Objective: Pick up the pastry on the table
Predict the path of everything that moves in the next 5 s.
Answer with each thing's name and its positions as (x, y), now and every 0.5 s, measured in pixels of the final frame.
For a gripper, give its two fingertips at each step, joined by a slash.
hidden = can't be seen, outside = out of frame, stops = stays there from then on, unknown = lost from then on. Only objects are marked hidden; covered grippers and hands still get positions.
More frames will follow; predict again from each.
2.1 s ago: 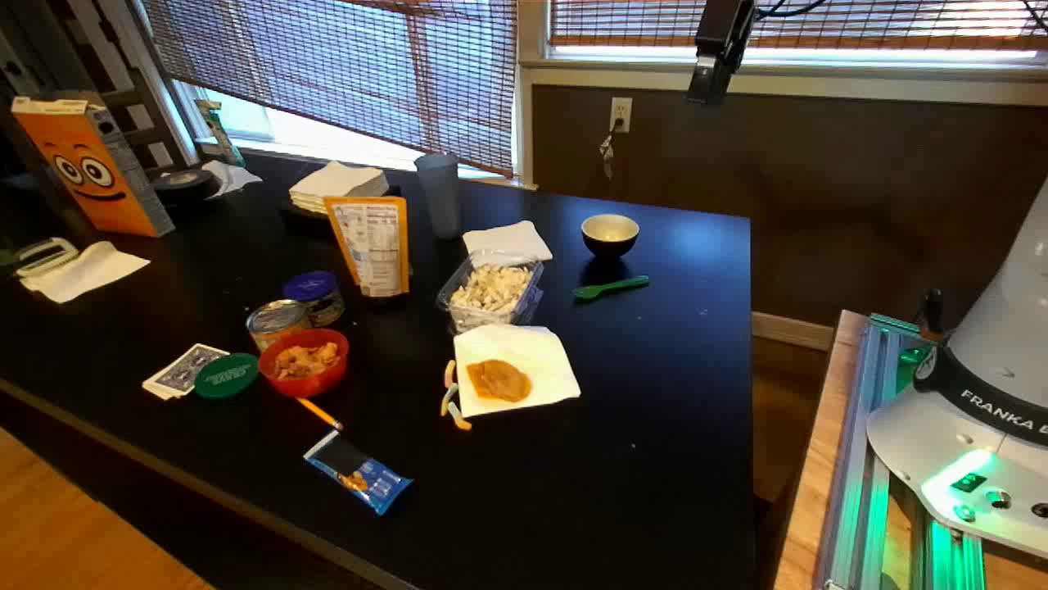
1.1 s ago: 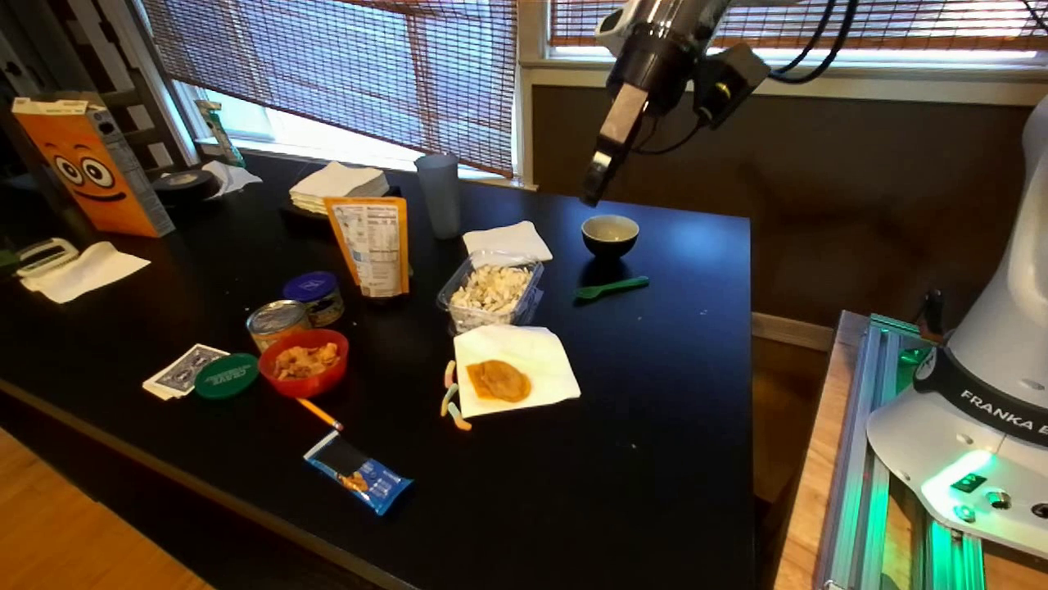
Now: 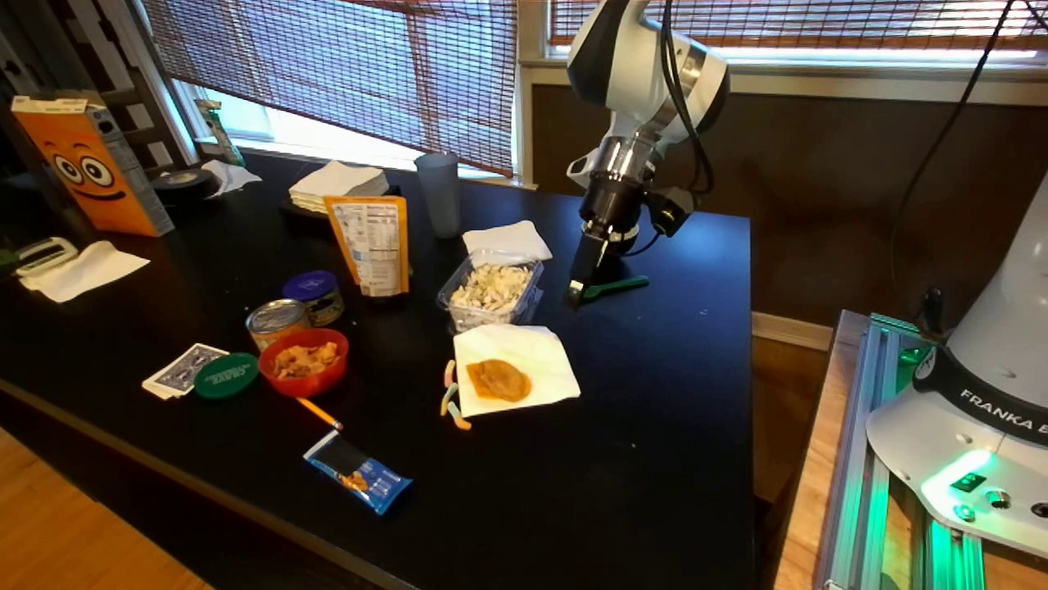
gripper: (572, 312)/(571, 312) (570, 312)/(570, 312) (563, 325)/(563, 325) (556, 326)/(556, 326) (550, 343)/(550, 343) (533, 346)/(533, 346) (523, 346)/(523, 346) (521, 361)/(512, 361) (516, 365)/(503, 359) (517, 332)/(502, 323) (557, 302)/(530, 301)

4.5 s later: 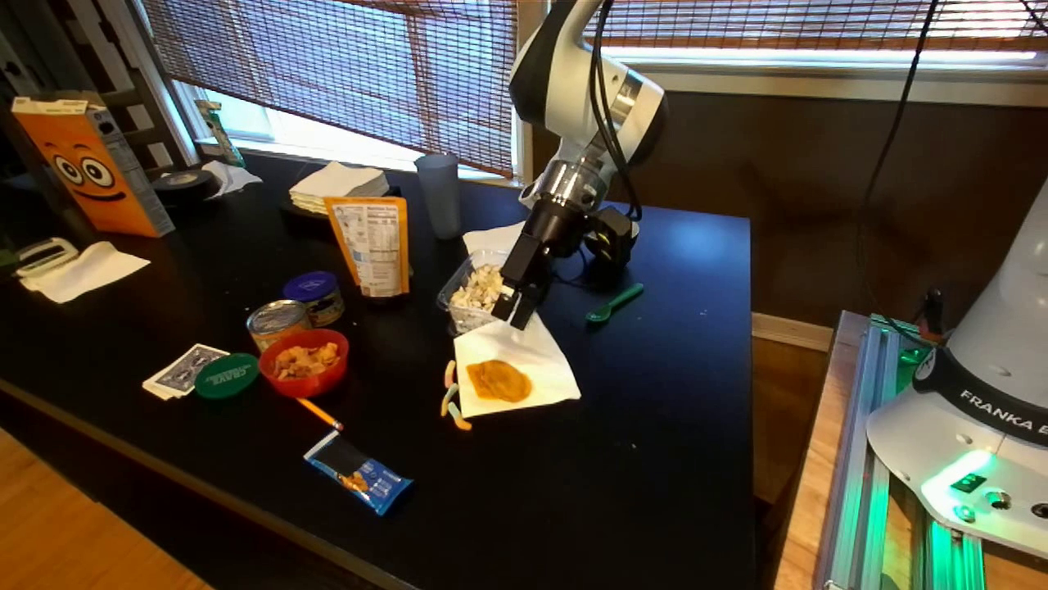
gripper: (520, 328)/(503, 320) (560, 302)/(533, 301) (592, 296)/(560, 303) (592, 304)/(561, 318) (571, 304)/(540, 319) (557, 328)/(529, 341) (542, 338)/(517, 348) (535, 345)/(511, 356) (534, 349)/(510, 359) (535, 329)/(510, 339) (561, 305)/(535, 316)

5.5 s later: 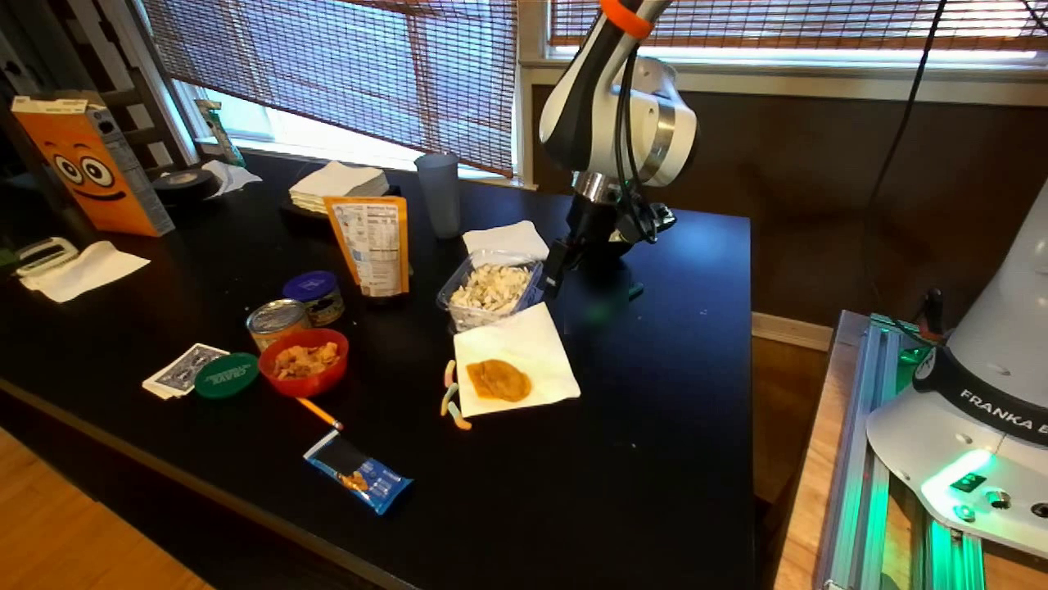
gripper: (578, 282)/(552, 296) (572, 296)/(548, 315) (558, 309)/(535, 330) (552, 321)/(529, 340) (555, 309)/(531, 329) (559, 298)/(535, 318) (564, 311)/(542, 333) (546, 324)/(526, 345) (538, 333)/(519, 349) (534, 349)/(517, 360) (524, 357)/(508, 364)

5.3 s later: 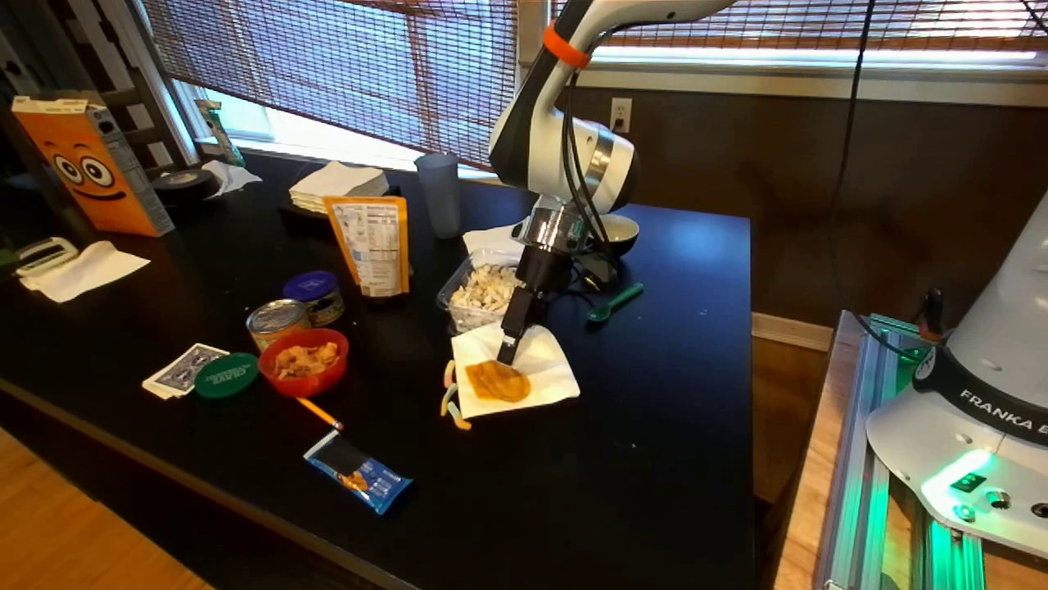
white paper napkin: (513, 370) (505, 379) (498, 381) (495, 381) (495, 381) (495, 383) stops
gripper: (522, 359)/(507, 364) (518, 365)/(502, 373) (507, 367)/(489, 382) (505, 363)/(484, 380) (500, 362)/(481, 385) (503, 361)/(482, 385) (500, 365)/(479, 382) (492, 377)/(479, 389) (484, 385)/(481, 387) stops

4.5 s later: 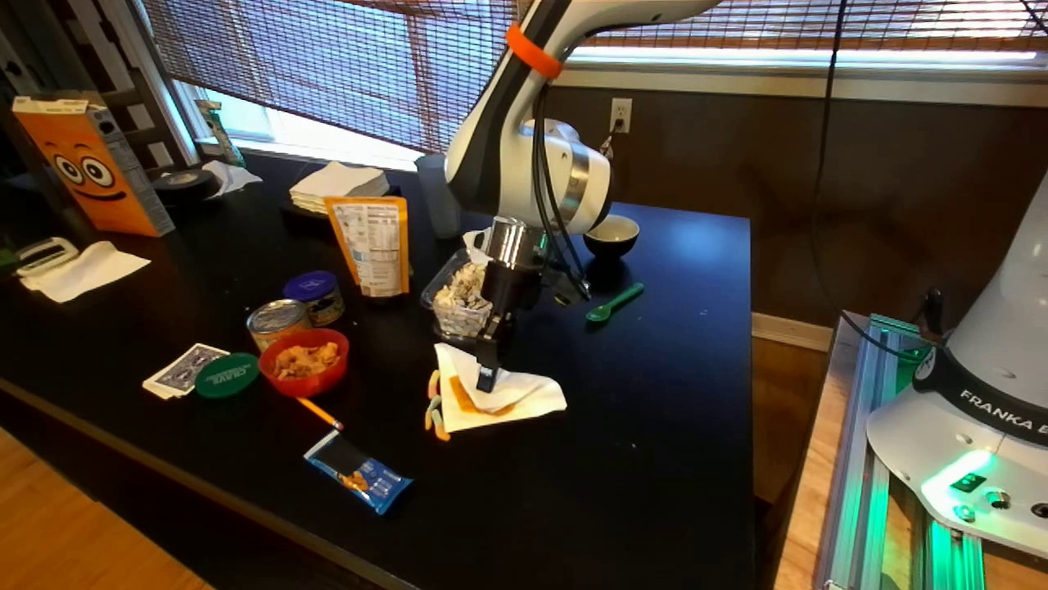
golden-brown pastry: (485, 392) (485, 393) (482, 396) (476, 401) (473, 405) (473, 405) (472, 406) (472, 406) (474, 405) (473, 407) (465, 420)
white paper napkin: (491, 390) (491, 390) (489, 394) (482, 399) (480, 403) (479, 403) (479, 403) (478, 403) (479, 402) (478, 404) (472, 415)
colorful gummy worms: (434, 408) (434, 408) (431, 410) (425, 413) (421, 415) (421, 416) (421, 417) stops
gripper: (486, 389)/(486, 389) (486, 390)/(486, 390) (484, 393)/(484, 393) (475, 398)/(475, 398) (474, 402)/(474, 403) (477, 399)/(475, 403) (485, 381)/(472, 409) (492, 369)/(474, 413) (504, 365)/(488, 404) (498, 378)/(485, 413) (478, 410)/(467, 434)

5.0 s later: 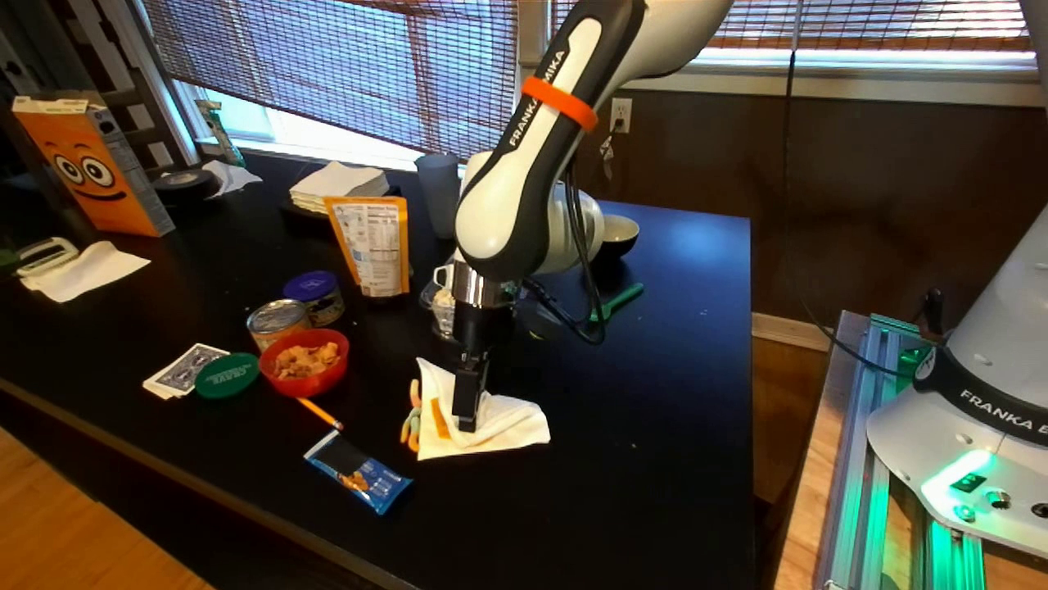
golden-brown pastry: (465, 420) (457, 414) (457, 397) (460, 371) (462, 334) (463, 297) (468, 265) (488, 223) (500, 211) (494, 220) (483, 226)
white paper napkin: (472, 415) (463, 410) (462, 394) (465, 371) (467, 334) (468, 297) (468, 265) (486, 230) (499, 220) (493, 227) (480, 233)
gripper: (478, 410)/(467, 434) (462, 422)/(456, 430) (459, 413)/(459, 413) (455, 385)/(455, 385) (450, 325)/(450, 325) (454, 302)/(454, 302) (449, 271)/(449, 271) (475, 222)/(475, 222) (494, 211)/(494, 211) (488, 221)/(488, 221) (478, 222)/(478, 222)

